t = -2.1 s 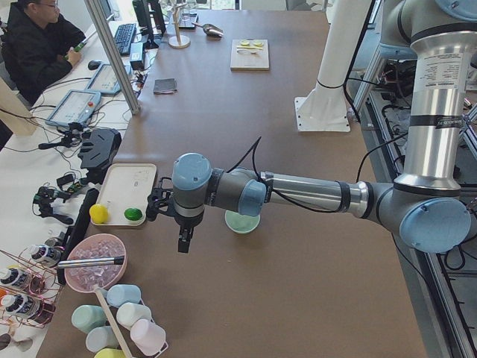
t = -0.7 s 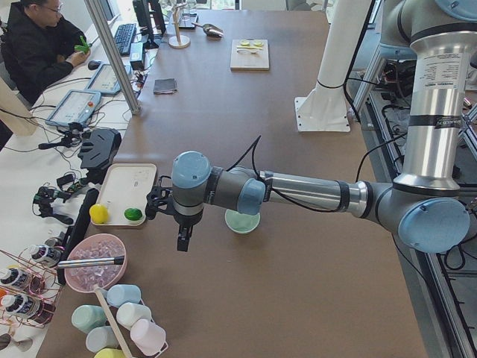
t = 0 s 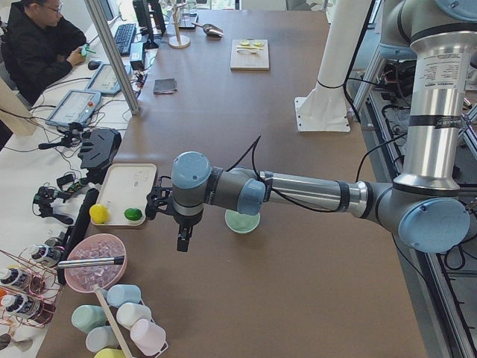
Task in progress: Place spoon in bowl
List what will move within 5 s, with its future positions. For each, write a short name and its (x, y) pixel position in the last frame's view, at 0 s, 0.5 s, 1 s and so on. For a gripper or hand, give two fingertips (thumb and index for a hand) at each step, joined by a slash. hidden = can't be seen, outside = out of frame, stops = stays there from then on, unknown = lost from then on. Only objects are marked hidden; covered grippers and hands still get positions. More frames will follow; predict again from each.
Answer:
left gripper: (182, 251)/(183, 247) (182, 251)/(183, 247) (182, 249)/(183, 245) (180, 244)/(181, 240) (179, 239)/(180, 236) (186, 237)/(187, 233) (199, 236)/(200, 232) (212, 234)/(213, 231) (219, 237)/(220, 233) (224, 240)/(225, 237) (228, 243)/(230, 240)
person's hand: (80, 48)/(85, 54) (80, 48)/(86, 55) (80, 48)/(86, 55) (80, 48)/(85, 54) (80, 48)/(85, 54) (78, 49)/(83, 54) (75, 49)/(81, 53) (72, 50)/(78, 53) (71, 50)/(77, 53) stops

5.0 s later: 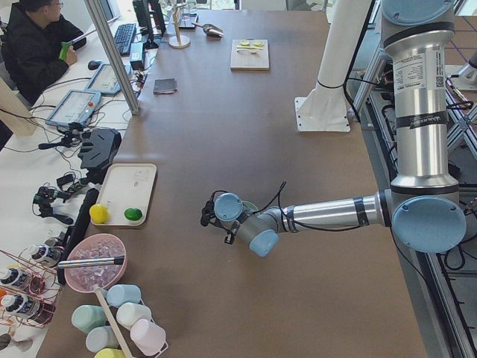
light green bowl: (242, 216) (240, 198) (238, 179) (233, 156) (225, 128) (217, 100) (225, 104) (230, 107) stops
left gripper: (228, 243)/(230, 240) (227, 221)/(228, 218) (225, 199)/(227, 196) (223, 172)/(224, 169) (220, 141)/(221, 138) (218, 110)/(218, 107) (225, 114)/(225, 111) (228, 117)/(229, 114) (222, 117)/(223, 114) (218, 116)/(219, 113) (214, 116)/(215, 113)
right gripper: outside outside outside outside outside (227, 12)/(227, 10) (231, 20)/(231, 18) (233, 27)/(234, 24) (233, 30)/(234, 28) (235, 36)/(235, 34) (237, 43)/(238, 41)

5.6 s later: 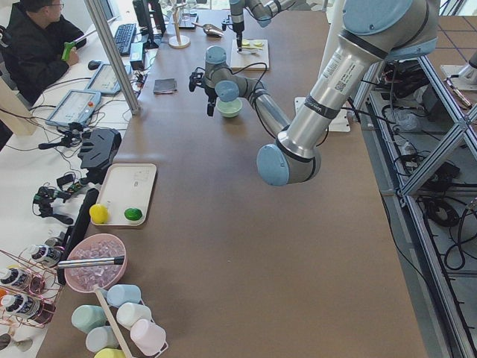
white spoon: (248, 51) (248, 51) (244, 51) (239, 52) (235, 53) (228, 67) (220, 83) (219, 94) (221, 102) (224, 108) (224, 108)
left gripper: (210, 116)/(210, 113) (210, 116)/(210, 113) (202, 124)/(201, 121) (193, 132)/(192, 130) (184, 141)/(183, 138) (179, 160)/(178, 157) (175, 181)/(175, 178) (172, 191)/(173, 188) (171, 194)/(172, 191) (171, 197)/(172, 194) (172, 201)/(173, 197)
right gripper: (239, 51)/(240, 49) (243, 53)/(243, 51) (238, 53)/(238, 51) (233, 53)/(233, 51) (228, 54)/(228, 51) (221, 67)/(221, 65) (214, 84)/(214, 82) (212, 93)/(213, 90) (214, 97)/(215, 94) (216, 96)/(216, 94) (212, 59)/(212, 57)

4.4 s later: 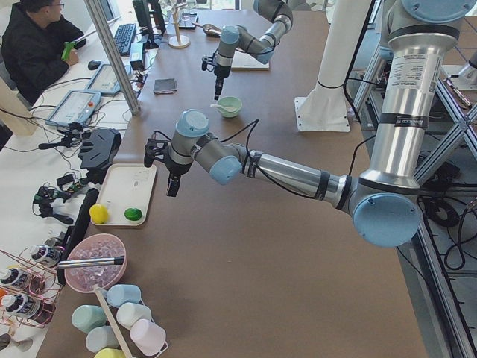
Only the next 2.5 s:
left gripper: (171, 197)/(171, 193) (172, 200)/(173, 197) (174, 207)/(175, 204) (176, 217)/(177, 213) (180, 233)/(181, 230) (185, 250)/(186, 246)
right gripper: (216, 100)/(217, 98) (213, 63)/(213, 61) (218, 37)/(218, 35) (223, 19)/(223, 16) outside outside

